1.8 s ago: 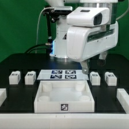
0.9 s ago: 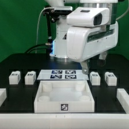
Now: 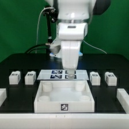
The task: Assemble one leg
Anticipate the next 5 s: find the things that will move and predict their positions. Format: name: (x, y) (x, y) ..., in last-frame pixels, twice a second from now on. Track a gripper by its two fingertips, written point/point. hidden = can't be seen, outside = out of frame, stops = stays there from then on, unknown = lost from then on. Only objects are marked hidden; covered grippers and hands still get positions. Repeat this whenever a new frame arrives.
white square tabletop: (64, 96) (64, 96) (64, 96) (64, 97) (66, 98) (73, 100) (80, 102) (88, 104) (94, 104) (96, 105) (96, 105)
robot gripper: (71, 79)/(71, 71) (68, 84)/(68, 76) (66, 89)/(66, 81) (65, 91)/(64, 85) (67, 90)/(67, 87) (73, 91)/(73, 89) (79, 93)/(78, 91) (86, 95)/(85, 92) (91, 96)/(90, 94) (93, 99)/(90, 91) (93, 100)/(90, 90)

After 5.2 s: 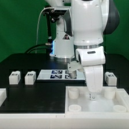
robot gripper: (94, 100)/(89, 90) (97, 88)/(93, 81) (100, 84)/(112, 75) (100, 81)/(120, 74) (102, 80)/(124, 75) (102, 77)/(124, 73) (102, 79)/(123, 74) (102, 79)/(124, 76) (103, 80)/(124, 78) (105, 81)/(124, 79) (107, 81)/(119, 79)

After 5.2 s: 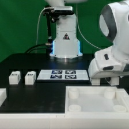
white table leg with markers: (112, 79) (112, 73) (112, 69) (106, 65) (97, 62) (104, 65) (117, 72) (122, 81) (121, 86) (121, 91) (121, 93)
robot gripper: (108, 81)/(117, 79) (108, 74)/(117, 72) (106, 67)/(118, 65) (100, 61)/(114, 59) (90, 58)/(106, 56) (96, 61)/(114, 57) (109, 68)/(124, 64) (114, 77)/(128, 73) (111, 83)/(128, 78) (112, 88)/(128, 83) (110, 91)/(128, 84)

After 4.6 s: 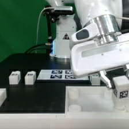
white table leg with markers: (122, 92) (121, 93) (121, 94) (121, 95) (121, 95) (121, 95) (121, 95) (121, 95) (121, 95) (120, 95) (119, 94)
robot gripper: (112, 88)/(128, 83) (110, 91)/(128, 85) (107, 94)/(128, 86) (106, 95)/(128, 86) (104, 90)/(128, 82) (106, 85)/(128, 77) (108, 86)/(128, 77) (107, 87)/(128, 78) (106, 93)/(128, 84) (107, 92)/(127, 87) (108, 89)/(124, 88)

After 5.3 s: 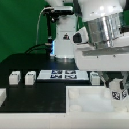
white table leg with markers: (119, 94) (122, 94) (122, 94) (122, 94) (122, 94) (121, 94) (120, 95) (121, 95) (122, 95) (123, 95) (121, 95)
robot gripper: (108, 87)/(123, 89) (113, 84)/(122, 89) (113, 83)/(124, 89) (109, 86)/(128, 89) (108, 92)/(128, 89) (109, 93)/(128, 90) (111, 91)/(126, 93) (114, 90)/(124, 96) (112, 89)/(127, 96) (106, 92)/(128, 92) (106, 94)/(128, 91)

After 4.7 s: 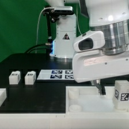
white table leg with markers: (123, 95) (120, 95) (119, 96) (120, 96) (122, 96) (121, 96) (121, 96) (120, 96) (122, 96) stops
robot gripper: (104, 95)/(128, 90) (107, 94)/(127, 92) (110, 93)/(124, 95) (111, 91)/(123, 98) (111, 91)/(127, 98) (111, 93)/(128, 95) (112, 94)/(128, 93) (111, 93)/(127, 95) (115, 92)/(125, 97) (111, 91)/(128, 96) (106, 93)/(128, 93)

